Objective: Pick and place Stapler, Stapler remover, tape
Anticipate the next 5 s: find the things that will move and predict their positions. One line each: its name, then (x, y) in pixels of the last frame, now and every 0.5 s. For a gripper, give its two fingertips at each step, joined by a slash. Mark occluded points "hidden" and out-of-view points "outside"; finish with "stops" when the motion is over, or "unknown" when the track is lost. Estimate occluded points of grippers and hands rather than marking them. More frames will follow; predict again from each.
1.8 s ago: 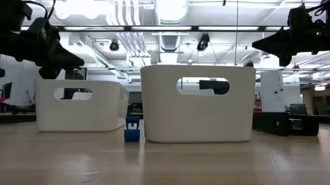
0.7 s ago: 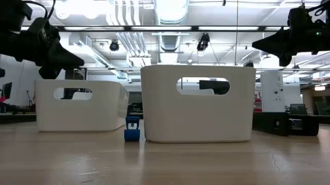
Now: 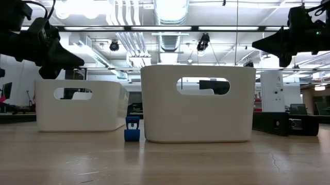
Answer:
robot's right gripper: (252, 46)/(252, 46) (253, 42)/(253, 42) (242, 61)/(241, 62) (220, 82)/(220, 86) (213, 106)/(215, 106) (215, 119)/(217, 118) (217, 116)/(218, 116) (250, 76)/(250, 76) outside outside outside

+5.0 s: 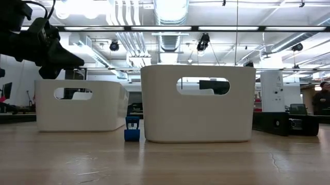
robot's right gripper: outside outside outside outside outside outside (235, 42)/(230, 43) (208, 69)/(207, 68) (197, 95)/(198, 95) (198, 104)/(198, 104) (200, 116)/(200, 115)

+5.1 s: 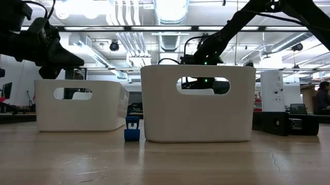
robot's right gripper: (199, 117)/(199, 116) (204, 116)/(204, 115) (219, 78)/(218, 78) (276, 12)/(274, 14) outside outside outside outside outside outside outside

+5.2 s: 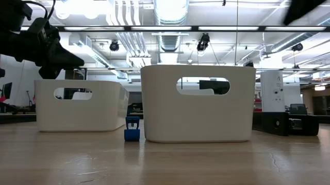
robot's right gripper: (296, 18)/(284, 25) (200, 54)/(200, 54) (179, 85)/(182, 87) (170, 95)/(175, 97) (172, 106)/(176, 107) (173, 104)/(175, 104) (197, 72)/(198, 74) (267, 10)/(265, 18) outside outside outside

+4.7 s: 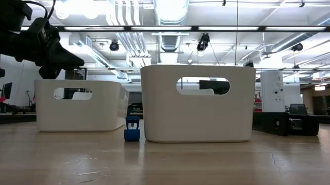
robot's right gripper: outside outside outside outside (270, 69)/(265, 74) (229, 74)/(229, 75) (236, 104)/(235, 104) (236, 113)/(235, 111) (236, 115)/(235, 114) (236, 109)/(236, 109) (229, 76)/(229, 76)

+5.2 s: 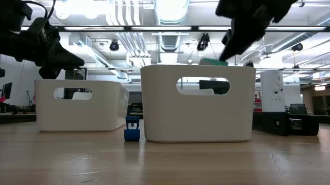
robot's right gripper: (221, 60)/(221, 60) (201, 66)/(201, 66) (197, 99)/(197, 99) (199, 85)/(197, 86) (201, 49)/(200, 51) (215, 53)/(218, 55) (225, 87)/(229, 89) (234, 105)/(238, 106) (241, 105)/(245, 105) (241, 107)/(246, 108) (242, 109)/(246, 110)

